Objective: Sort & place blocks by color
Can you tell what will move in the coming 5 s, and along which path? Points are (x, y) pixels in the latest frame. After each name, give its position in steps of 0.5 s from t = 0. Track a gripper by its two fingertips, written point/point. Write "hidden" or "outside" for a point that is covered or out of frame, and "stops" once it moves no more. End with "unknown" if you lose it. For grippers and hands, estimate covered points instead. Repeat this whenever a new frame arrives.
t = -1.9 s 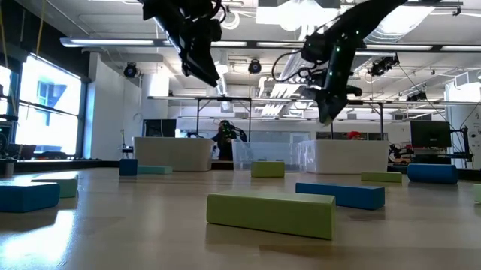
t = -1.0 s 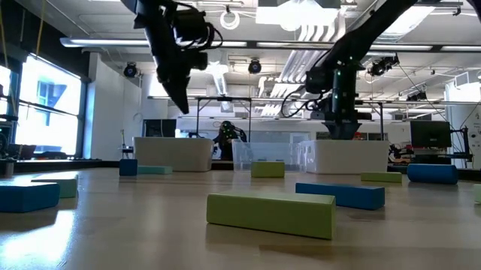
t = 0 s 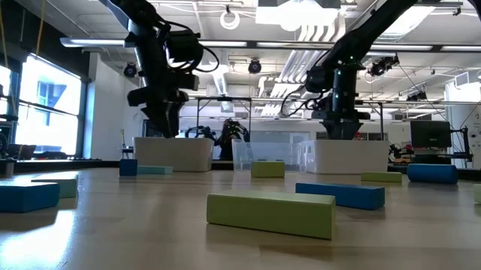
teal rectangular block: (155, 170) (155, 170) (155, 170) (155, 170) (155, 170) (155, 170) (159, 159) (168, 141) (180, 120) hidden hidden
robot's left gripper: (176, 134)/(169, 137) (168, 145)/(160, 148) (162, 163)/(153, 167) (161, 162)/(152, 166) (163, 161)/(155, 162) (159, 171)/(151, 173) (161, 167)/(157, 168) (178, 137)/(174, 138) (187, 115)/(186, 117) (179, 135)/(179, 137) (178, 143)/(178, 145)
robot's right gripper: (334, 147)/(345, 146) (330, 126)/(341, 127) (330, 124)/(341, 124) (330, 124)/(341, 124) (330, 124)/(341, 124) (330, 124)/(341, 124) (330, 121)/(340, 122) (329, 93)/(338, 96) (336, 84)/(343, 91) (364, 99)/(372, 105) (409, 132)/(417, 132)

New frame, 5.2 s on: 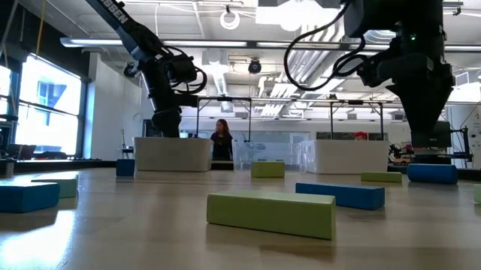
blue cylinder block: (432, 173) (432, 173) (432, 173) (432, 173) (432, 173) (432, 173) (431, 173) (412, 161) (342, 113) (289, 82) (280, 92)
robot's left gripper: (178, 143)/(178, 145) (174, 144)/(174, 147) (181, 131)/(182, 134) (196, 117)/(197, 116) (209, 110)/(208, 108) (213, 108)/(211, 104) (213, 108)/(211, 105) (211, 109)/(209, 108) (198, 114)/(196, 114) (199, 115)/(195, 112) (212, 109)/(210, 106)
robot's right gripper: (417, 134)/(426, 134) (422, 133)/(431, 132) (417, 134)/(427, 133) (421, 135)/(430, 131) (428, 135)/(435, 130) (430, 153)/(438, 149) (439, 180)/(448, 175) (427, 167)/(432, 166) (345, 118)/(349, 118) (288, 88)/(292, 89) (279, 98)/(283, 99)

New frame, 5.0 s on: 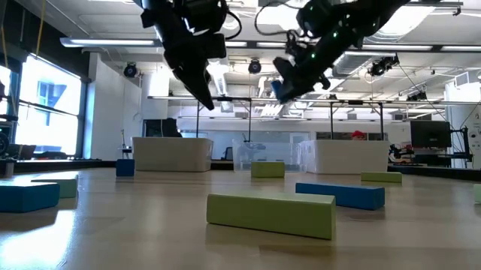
blue cylinder block: (280, 92) (280, 123) (281, 144) (284, 160) (287, 166) stops
robot's left gripper: (212, 109)/(210, 106) (221, 104)/(219, 100) (231, 96)/(230, 92) (233, 95)/(232, 91) (235, 96)/(237, 89) (249, 118)/(253, 115) (253, 146)/(259, 148) (254, 162)/(260, 166) (255, 164)/(260, 166) (255, 165)/(260, 168) (255, 171)/(258, 173)
robot's right gripper: (279, 98)/(283, 99) (281, 132)/(285, 133) (281, 141)/(286, 142) (277, 134)/(287, 135) (276, 94)/(286, 96) (283, 86)/(292, 88) stops

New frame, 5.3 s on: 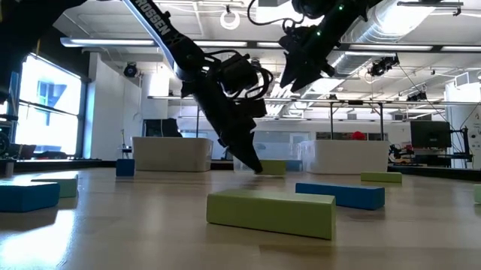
green rectangular block: (270, 167) (268, 154) (279, 124) (293, 110) (306, 95) (310, 89) (322, 98) (330, 110) (338, 124) (344, 139) hidden
robot's left gripper: (257, 168)/(258, 169) (256, 156)/(257, 156) (265, 130)/(266, 130) (277, 121)/(279, 119) (292, 102)/(294, 101) (295, 96)/(298, 94) (284, 107)/(289, 105) (253, 128)/(256, 132) (266, 126)/(263, 127) (276, 119)/(269, 118) (279, 115)/(269, 114)
robot's right gripper: (282, 88)/(291, 91) (287, 88)/(292, 95) (293, 83)/(292, 91) (294, 81)/(290, 87) (308, 89)/(304, 95) (308, 92)/(307, 95) (320, 102)/(321, 103) (333, 108)/(337, 106) (332, 128)/(337, 127) (335, 149)/(340, 147) (335, 149)/(344, 146)

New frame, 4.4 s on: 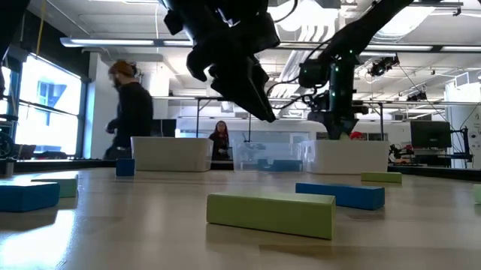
robot's left gripper: (273, 121)/(266, 121) (281, 113)/(272, 112) (250, 134)/(241, 137) (217, 150)/(207, 153) (208, 134)/(203, 136) stops
robot's right gripper: (335, 146)/(340, 144) (334, 151)/(344, 148) (323, 133)/(332, 131) (322, 128)/(331, 127) (321, 118)/(331, 120) (325, 98)/(333, 108) (307, 87)/(319, 105) (315, 132)/(330, 145) (317, 151)/(331, 161) (321, 184)/(334, 189) (327, 201)/(339, 200)

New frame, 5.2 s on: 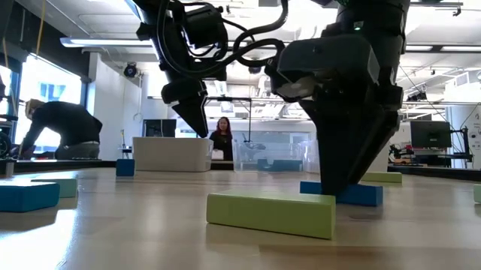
long blue block: (341, 194) (325, 157) (310, 124) (295, 101) (283, 104) (283, 121) (283, 137) (283, 153) (282, 161) (282, 166) (282, 166)
robot's left gripper: (207, 133)/(205, 137) (203, 134)/(200, 138) (203, 133)/(201, 138) (204, 133)/(202, 137) (204, 133)/(203, 137) (203, 133)/(202, 137) (197, 137)/(194, 140) (170, 147)/(162, 150) (158, 151)/(143, 155) (150, 134)/(129, 134) (111, 127)/(67, 123)
robot's right gripper: (331, 201)/(340, 199) (316, 175)/(323, 173) (301, 117)/(306, 116) (290, 102)/(295, 100) (279, 104)/(283, 104) (273, 124)/(278, 124) (276, 141)/(280, 141) (278, 147)/(284, 147) (275, 133)/(284, 134) (262, 104)/(271, 108) (252, 97)/(261, 102)

